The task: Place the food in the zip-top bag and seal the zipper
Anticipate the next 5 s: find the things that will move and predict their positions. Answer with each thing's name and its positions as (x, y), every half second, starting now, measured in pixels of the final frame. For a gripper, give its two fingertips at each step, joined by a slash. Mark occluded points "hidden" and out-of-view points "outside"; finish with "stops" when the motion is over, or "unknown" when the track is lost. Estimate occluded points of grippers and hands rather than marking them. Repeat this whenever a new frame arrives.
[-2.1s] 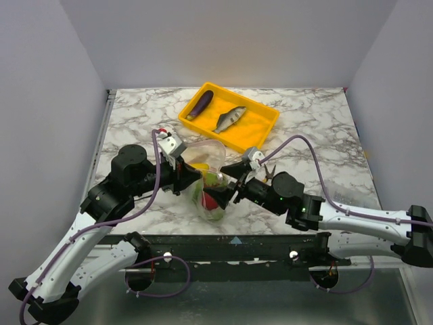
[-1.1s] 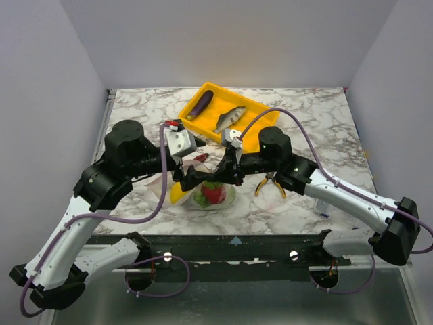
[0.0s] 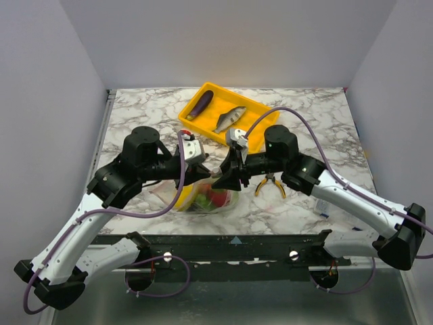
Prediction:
robot's left gripper: (211, 173)/(211, 174) (207, 169)/(210, 182) (214, 167)/(217, 178) (217, 170)/(217, 172) (217, 170)/(217, 172) (215, 173)/(216, 175) (214, 174)/(216, 179) (207, 171)/(212, 186) (207, 179)/(208, 180) stops
robot's right gripper: (212, 185)/(212, 177) (210, 179)/(210, 179) (210, 177)/(210, 177) (210, 178)/(210, 178) (215, 174)/(215, 174) (216, 173)/(217, 170) (211, 185)/(211, 185) (213, 186)/(213, 186) (214, 186)/(214, 184) (211, 168)/(215, 156) (211, 174)/(213, 171)

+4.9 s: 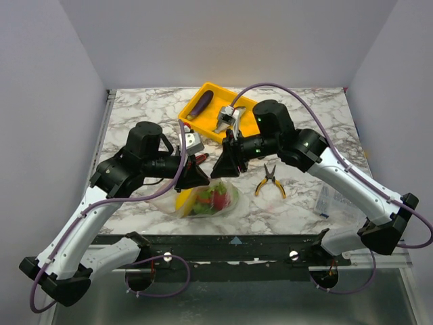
robot's left gripper: (210, 180)/(210, 181) (210, 180)/(210, 181) (208, 186)/(208, 187) (208, 184)/(208, 185) (208, 183)/(208, 183) (207, 182)/(208, 186) (212, 175)/(215, 185) (214, 179)/(214, 180) (213, 183)/(214, 184) (214, 186)/(214, 188) (207, 188)/(207, 190)
robot's right gripper: (211, 175)/(213, 170) (212, 176)/(213, 174) (208, 182)/(208, 182) (205, 184)/(208, 175) (214, 186)/(216, 181) (212, 183)/(212, 183) (212, 183)/(212, 183) (213, 179)/(213, 179) (214, 184)/(214, 184) (214, 188)/(214, 188) (217, 185)/(217, 185)

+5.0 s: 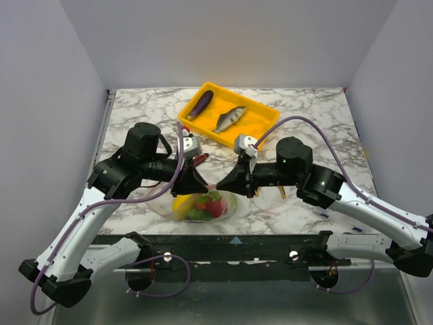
clear zip-top bag of toy food: (196, 204) (195, 204) (196, 204) (196, 204) (195, 203) (195, 196) (194, 194) (187, 201) (187, 204) (189, 199) (196, 192)
robot's left gripper: (208, 187)/(208, 189) (204, 188)/(204, 190) (207, 185)/(207, 186) (206, 184)/(207, 186) (205, 184)/(205, 185) (207, 169)/(208, 170) (201, 169)/(202, 170) (197, 180)/(197, 181) (194, 183)/(195, 185) (196, 173)/(197, 174) (193, 172)/(194, 173)
robot's right gripper: (217, 186)/(217, 186) (212, 193)/(213, 179) (207, 190)/(208, 184) (207, 190)/(207, 187) (205, 184)/(205, 184) (212, 163)/(212, 163) (216, 157)/(216, 157) (199, 181)/(204, 167) (200, 182)/(200, 179) (204, 165)/(204, 165) (221, 156)/(221, 156)

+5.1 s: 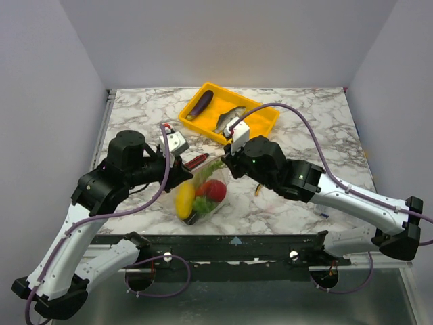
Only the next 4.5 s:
clear zip-top bag of toy food: (199, 191) (200, 188) (202, 188) (202, 188) (217, 178) (249, 136) (308, 119) (351, 116) (335, 132) (329, 137)
robot's left gripper: (191, 173)/(192, 174) (181, 179)/(182, 181) (172, 189)/(173, 190) (166, 190)/(167, 192) (135, 160)/(158, 172) (135, 159)/(158, 170) (151, 162)/(171, 176) (155, 168)/(173, 184) (154, 171)/(173, 187) (153, 172)/(172, 188)
robot's right gripper: (224, 155)/(224, 155) (230, 152)/(230, 152) (233, 151)/(233, 151) (233, 151)/(233, 151) (243, 142)/(243, 142) (281, 101)/(281, 101) (356, 91)/(356, 91) (364, 100)/(364, 100) (314, 118)/(314, 118) (280, 128)/(297, 126)

